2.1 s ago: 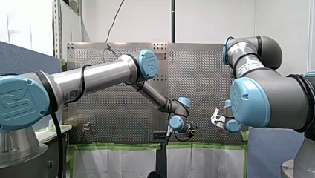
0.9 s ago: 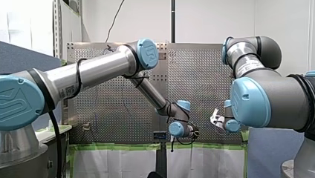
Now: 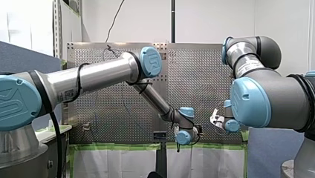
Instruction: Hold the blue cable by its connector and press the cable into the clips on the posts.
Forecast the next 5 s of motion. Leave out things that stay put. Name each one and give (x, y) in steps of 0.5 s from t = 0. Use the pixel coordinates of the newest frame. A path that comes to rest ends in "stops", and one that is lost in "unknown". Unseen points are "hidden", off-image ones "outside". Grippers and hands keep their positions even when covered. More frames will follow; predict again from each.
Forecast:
robot's left gripper: (200, 129) (199, 128) (197, 128) (197, 128) (197, 129) (197, 129) (196, 130) (195, 119) (190, 113) (186, 109) (182, 103)

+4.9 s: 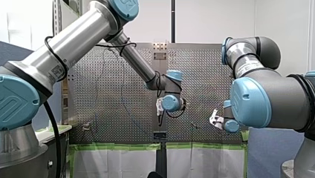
robot's left gripper: (183, 104) (179, 96) (172, 86) (165, 77) (161, 77) (156, 90) (151, 109) stops
robot's right gripper: (220, 124) (220, 124) (220, 124) (220, 124) (220, 124) (222, 117) (220, 109) stops

